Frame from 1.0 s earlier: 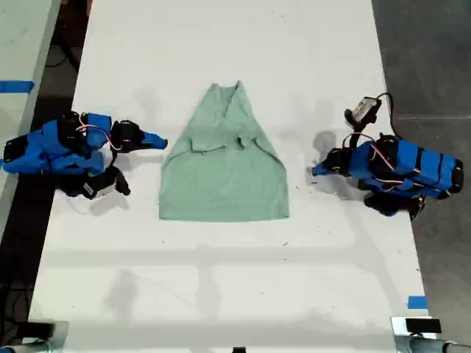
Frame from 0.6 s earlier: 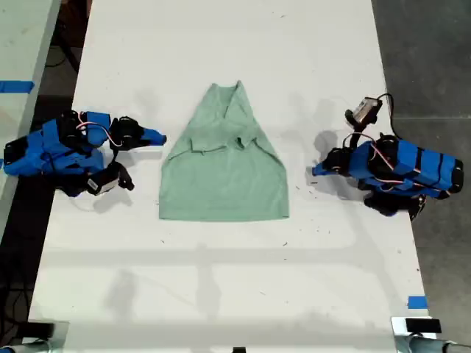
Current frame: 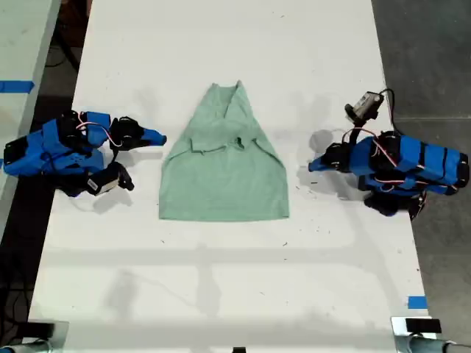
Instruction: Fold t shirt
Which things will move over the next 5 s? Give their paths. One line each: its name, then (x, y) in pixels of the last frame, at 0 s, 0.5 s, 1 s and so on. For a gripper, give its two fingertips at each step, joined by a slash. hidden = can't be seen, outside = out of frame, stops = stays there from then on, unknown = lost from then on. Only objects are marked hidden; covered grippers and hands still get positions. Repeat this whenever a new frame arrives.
robot's left gripper: (168, 143)/(168, 143) (164, 151)/(164, 151) (164, 163)/(165, 162) (164, 168)/(165, 167) stops
robot's right gripper: (311, 166)/(311, 166) (287, 180)/(294, 181) (289, 179)/(291, 179) (237, 175)/(239, 175) (234, 178)/(249, 176) (281, 162)/(282, 163) (303, 177)/(304, 177) stops

